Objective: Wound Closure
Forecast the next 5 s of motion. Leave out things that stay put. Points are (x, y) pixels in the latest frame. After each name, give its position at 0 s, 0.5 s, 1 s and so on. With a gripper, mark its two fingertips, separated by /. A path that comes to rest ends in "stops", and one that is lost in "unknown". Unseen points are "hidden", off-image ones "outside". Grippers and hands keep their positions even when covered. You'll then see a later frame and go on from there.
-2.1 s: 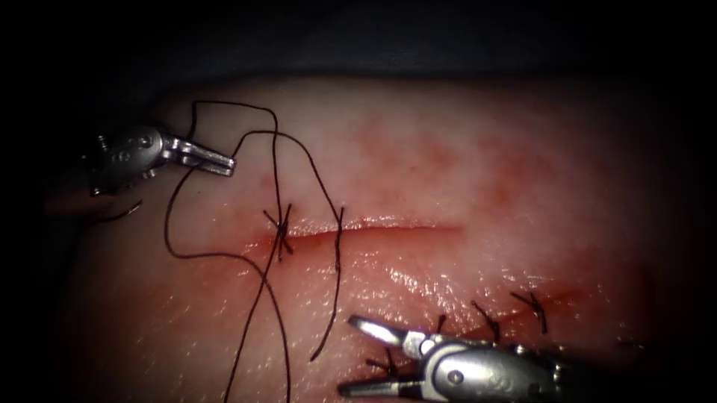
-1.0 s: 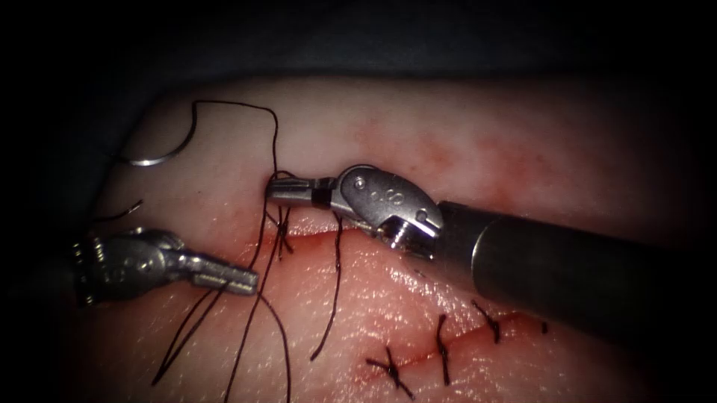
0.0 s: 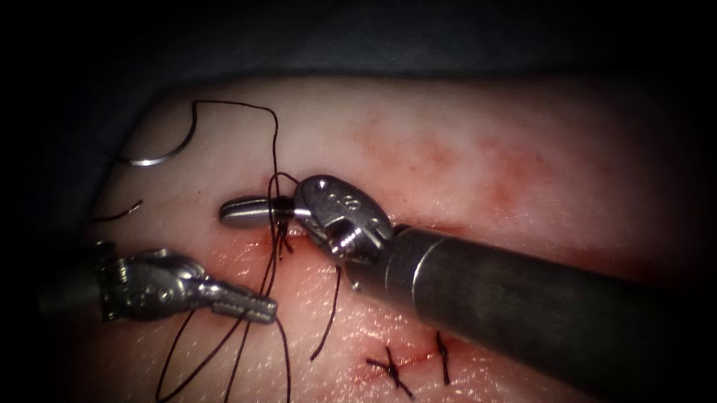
black suture thread: (255, 271) (255, 265) (254, 265) (255, 267) (256, 270) (257, 271) (258, 274) (263, 278) (270, 275) (276, 271) (277, 272)
short black suture tail: (326, 334) (326, 334) (326, 334) (326, 334) (327, 335) (328, 336) (328, 334) (335, 281) (340, 238) (339, 195) (337, 187)
left gripper: (277, 307)/(273, 319) (272, 268)/(269, 280) (269, 233)/(266, 244) (270, 228)/(268, 238) (271, 237)/(269, 247) (270, 241)/(268, 251) (270, 260)/(267, 270) (291, 332)/(288, 344) outside outside outside
right gripper: (222, 207)/(221, 217) (223, 225)/(226, 235) (241, 274)/(247, 283) (279, 318)/(288, 327) (303, 339)/(313, 346) (311, 349)/(320, 355) (314, 349)/(322, 355) (325, 283)/(334, 289) (332, 221)/(341, 226) (325, 174)/(333, 181) (321, 165)/(329, 172)

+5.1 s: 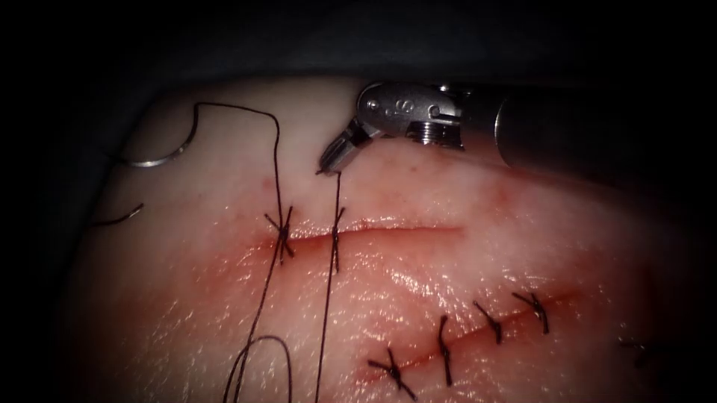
black suture thread: (277, 272) (277, 274) (275, 273) (272, 265) (271, 259) (271, 254) (272, 256) (276, 268) (282, 279) stops
short black suture tail: (336, 187) (350, 172) stops
left gripper: outside (292, 360)/(288, 373) (280, 290)/(275, 304) (290, 218)/(286, 232) (303, 188)/(300, 200) (314, 177)/(311, 189) (330, 191)/(327, 203) (355, 226)/(354, 237) (383, 236)/(383, 246) stops
right gripper: (320, 165)/(328, 172) (335, 101)/(355, 135) (364, 62)/(382, 112) (342, 154)/(348, 178) (323, 196)/(322, 205) (315, 184)/(313, 193) (316, 172)/(311, 181) (342, 160)/(325, 174) (383, 147)/(342, 172) (371, 141)/(329, 160) (361, 146)/(319, 165)

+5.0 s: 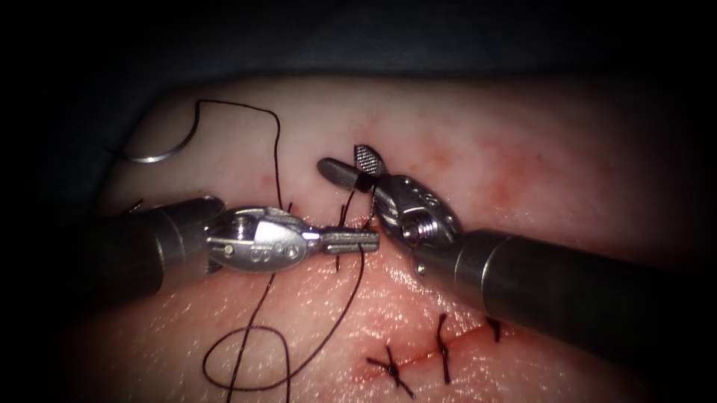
black suture thread: (281, 279) (279, 272) (273, 252) (266, 224) (274, 208) (276, 209) (264, 224) (253, 240) (251, 246) (249, 252) (249, 258)
short black suture tail: (355, 170) (350, 171) (343, 194) (334, 237) (335, 259) (328, 274) (336, 283) (344, 291) stops
left gripper: (379, 236)/(379, 246) (360, 223)/(360, 235) (330, 173)/(330, 183) (310, 90)/(310, 98) (314, 37)/(315, 45) (316, 36)/(317, 44) (282, 91)/(282, 101) (249, 147)/(248, 159) (242, 167)/(241, 180) (236, 187)/(234, 202) (236, 215)/(234, 231)
right gripper: (361, 146)/(319, 165) (339, 154)/(328, 162) (332, 179)/(325, 186) (330, 228)/(323, 236) (330, 266)/(323, 274) (325, 288)/(317, 296) (356, 246)/(337, 278) (387, 205)/(357, 261) (354, 194)/(328, 249) (322, 182)/(299, 237) (303, 180)/(285, 222)

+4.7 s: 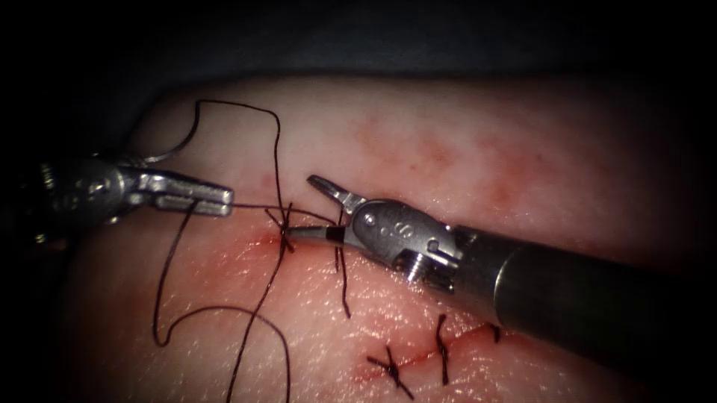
black suture thread: (249, 254) (249, 261) (249, 267) (255, 273) (255, 275) (251, 275) stops
left gripper: (233, 195)/(231, 210) (239, 228)/(235, 244) (244, 261)/(240, 278) (273, 336)/(268, 353) (314, 362)/(304, 392) (359, 349)/(341, 399) (326, 274)/(303, 371) (340, 264)/(334, 313) (354, 284)/(352, 320) (358, 300)/(356, 333) (357, 297)/(357, 306)
right gripper: (309, 178)/(287, 232) (298, 182)/(284, 216) (287, 186)/(281, 200) (379, 179)/(370, 222) (437, 166)/(424, 226) (455, 153)/(441, 211) (460, 142)/(444, 199) (448, 146)/(433, 204) (445, 150)/(431, 208) (444, 154)/(429, 210) (429, 168)/(414, 225)

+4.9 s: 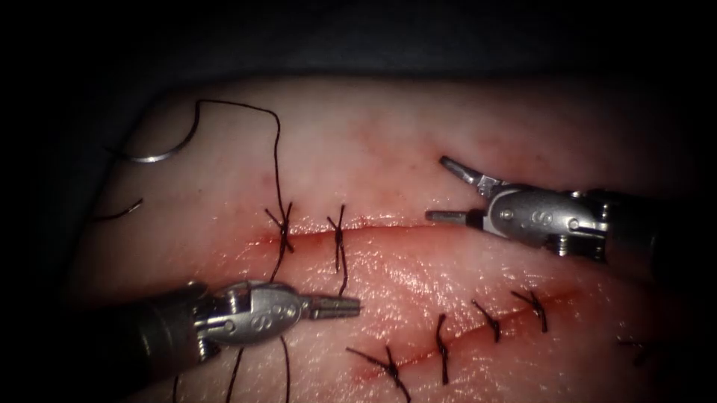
short black suture tail: (343, 296) (335, 275) (335, 279) (334, 283) (334, 285) (321, 287) (256, 289) (174, 266) (149, 256) (134, 276) (129, 274)
left gripper: (361, 303)/(361, 312) (343, 272)/(343, 281) (344, 277)/(344, 287) (346, 283)/(346, 293) (347, 288)/(347, 298) (336, 294)/(336, 304) (270, 298)/(270, 309) (184, 273)/(186, 283) (157, 260)/(160, 284) (119, 273)/(127, 320) (93, 231)/(110, 308)
right gripper: (440, 159)/(426, 215) (384, 204)/(369, 264) (351, 209)/(337, 268) (317, 215)/(306, 272) (292, 224)/(284, 266) (293, 235)/(290, 254) (343, 232)/(334, 291) (402, 231)/(391, 292) stops

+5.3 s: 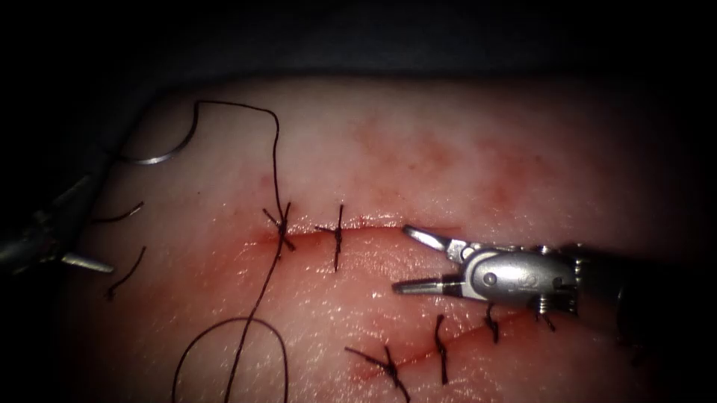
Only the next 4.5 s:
curved suture needle: (160, 154) (160, 154) (160, 154) (167, 155) (194, 148) (300, 152) (434, 145) (538, 134) (497, 136) (450, 137)
black suture thread: (248, 275) (248, 275) (248, 275) (248, 275) (255, 268) (298, 269) (370, 274) (438, 281) (431, 284) (426, 284)
left gripper: (88, 179)/(112, 269) (128, 138)/(147, 205) (147, 118)/(161, 172) (159, 147)/(163, 172) (182, 156)/(184, 172) (283, 164)/(286, 182) (413, 158)/(415, 178) (515, 146)/(516, 164) (474, 148)/(476, 165) (426, 150)/(429, 168)
right gripper: (403, 229)/(392, 288) (403, 230)/(392, 288) (402, 231)/(391, 289) (403, 231)/(391, 290) (429, 234)/(416, 293) (478, 227)/(457, 287) (532, 243)/(508, 301) (573, 247)/(547, 295) (537, 154)/(504, 183) (462, 154)/(439, 169)

